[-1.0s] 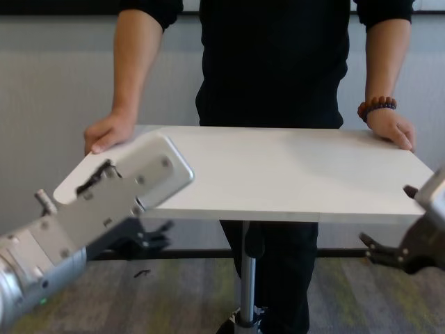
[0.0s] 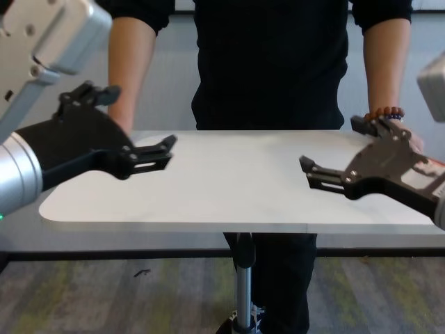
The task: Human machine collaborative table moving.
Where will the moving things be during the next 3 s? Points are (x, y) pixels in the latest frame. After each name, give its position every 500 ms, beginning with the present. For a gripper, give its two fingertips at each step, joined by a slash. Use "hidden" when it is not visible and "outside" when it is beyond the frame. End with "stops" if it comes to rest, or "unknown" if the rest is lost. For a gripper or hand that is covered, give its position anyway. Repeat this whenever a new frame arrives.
left gripper: (118, 90)/(175, 138) (104, 75)/(160, 124) (89, 59)/(145, 110) (90, 59)/(145, 109) (90, 59)/(146, 109) (92, 52)/(147, 105) (92, 50)/(147, 104)
right gripper: (353, 120)/(301, 158) (347, 108)/(295, 149) (341, 97)/(289, 139) (341, 98)/(289, 141) (344, 93)/(292, 138) (344, 81)/(291, 131) (343, 77)/(290, 129)

